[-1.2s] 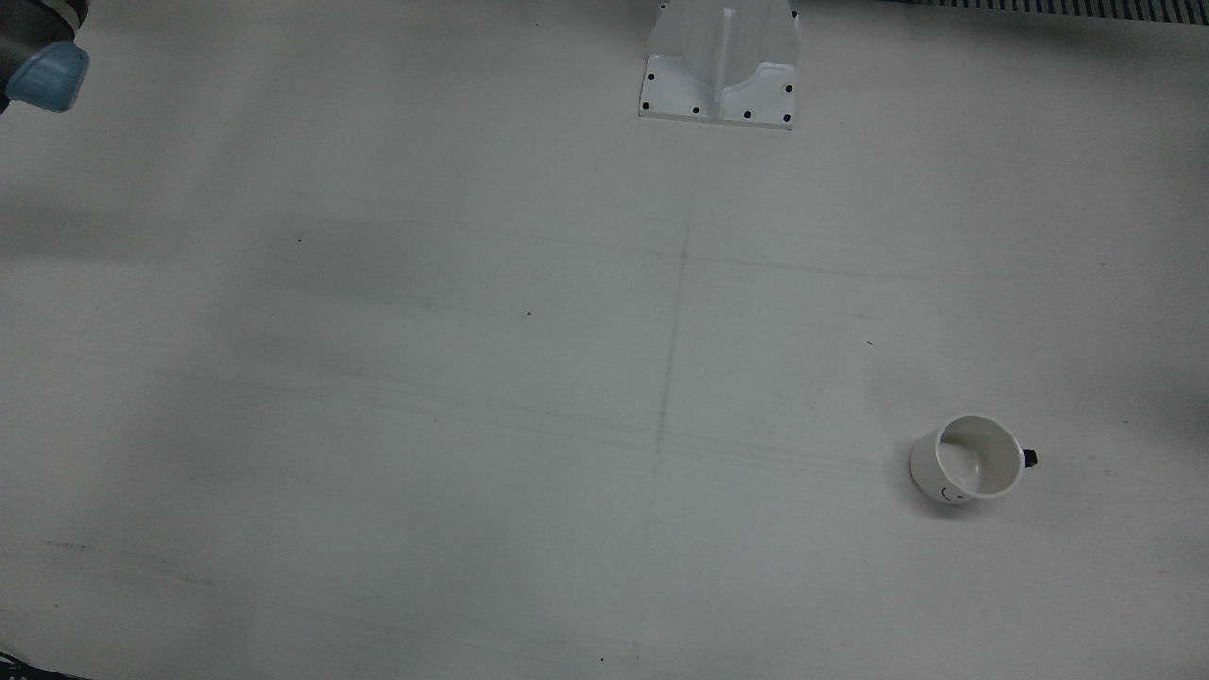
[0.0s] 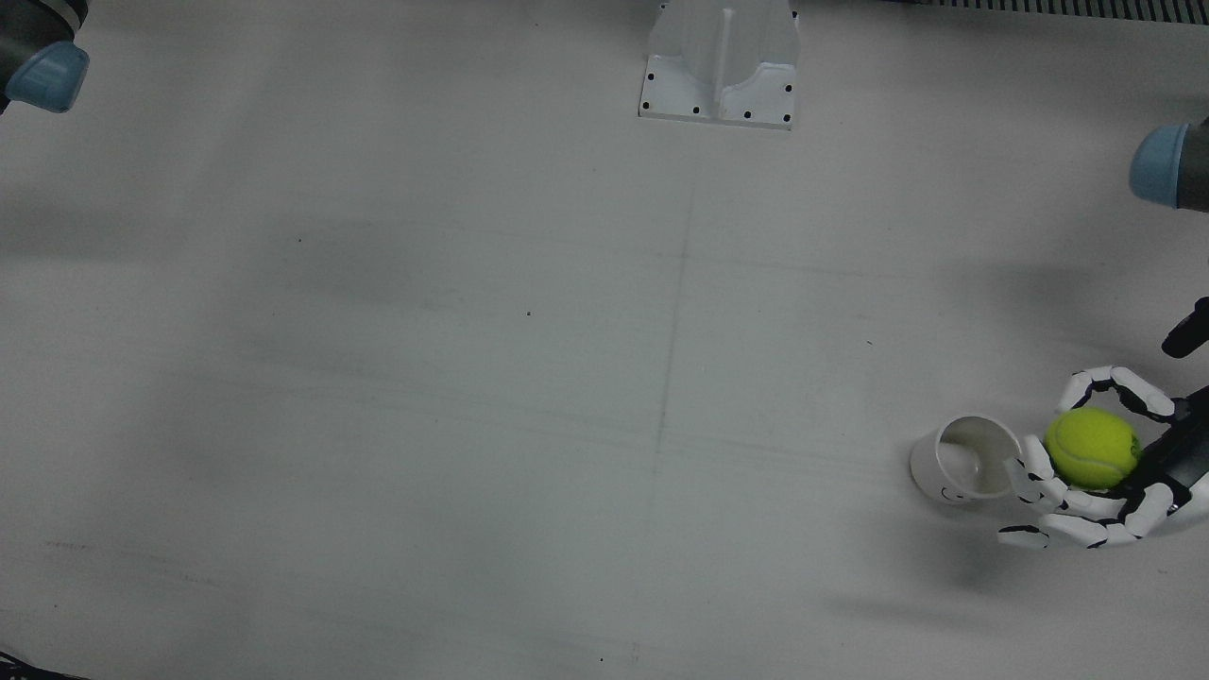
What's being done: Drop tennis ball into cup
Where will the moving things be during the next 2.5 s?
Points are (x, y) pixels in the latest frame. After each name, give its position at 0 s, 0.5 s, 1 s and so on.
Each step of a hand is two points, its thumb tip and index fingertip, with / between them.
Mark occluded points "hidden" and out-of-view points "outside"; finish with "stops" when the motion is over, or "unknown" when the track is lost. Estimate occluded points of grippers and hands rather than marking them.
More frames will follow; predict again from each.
yellow tennis ball: (1092, 450) (1059, 438) (1026, 426) (1004, 439) (983, 455) (965, 468)
five-fingered robot hand: (1064, 412)/(1028, 440) (1023, 398)/(1000, 427) (982, 384)/(973, 415) outside outside outside

